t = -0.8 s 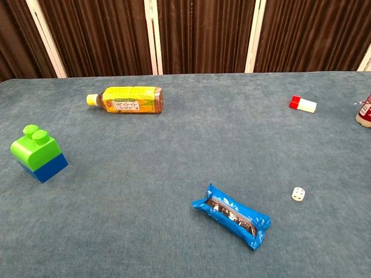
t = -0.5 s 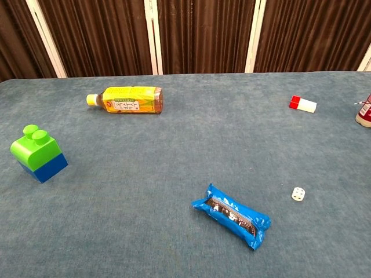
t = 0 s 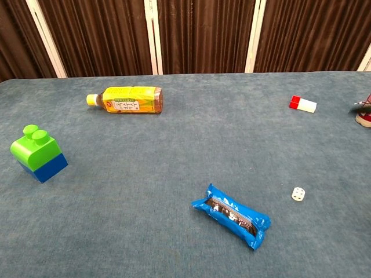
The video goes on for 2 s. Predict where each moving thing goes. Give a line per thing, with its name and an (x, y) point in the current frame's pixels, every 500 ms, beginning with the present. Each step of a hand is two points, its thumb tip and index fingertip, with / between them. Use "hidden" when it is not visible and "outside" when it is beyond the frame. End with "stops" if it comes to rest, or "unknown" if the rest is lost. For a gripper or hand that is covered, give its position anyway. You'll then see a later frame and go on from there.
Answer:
robot hand: outside (355, 226)/(300, 185) (351, 214)/(301, 188) (350, 209)/(301, 189) (359, 214)/(310, 196)

